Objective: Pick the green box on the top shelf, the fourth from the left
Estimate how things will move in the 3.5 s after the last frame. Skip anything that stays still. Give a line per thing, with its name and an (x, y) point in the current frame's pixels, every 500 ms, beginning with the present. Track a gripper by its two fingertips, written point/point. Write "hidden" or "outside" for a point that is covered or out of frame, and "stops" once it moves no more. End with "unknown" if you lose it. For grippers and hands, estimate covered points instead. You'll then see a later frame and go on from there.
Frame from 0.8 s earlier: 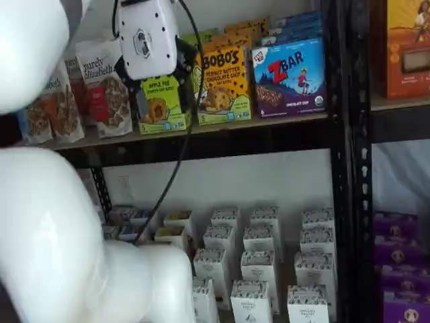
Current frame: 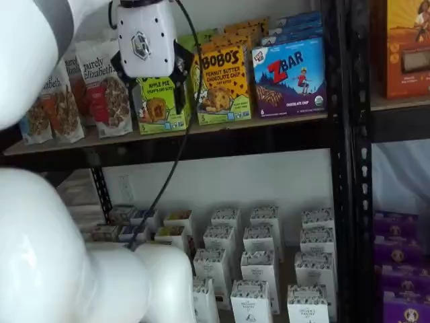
white gripper with black fingers: (135, 114)/(179, 114) (137, 108)/(180, 106) (143, 98)/(184, 93) (145, 85)/(184, 80) (143, 76)/(181, 72) (142, 71)/(178, 68) (141, 67)/(176, 64) (140, 64)/(174, 60)

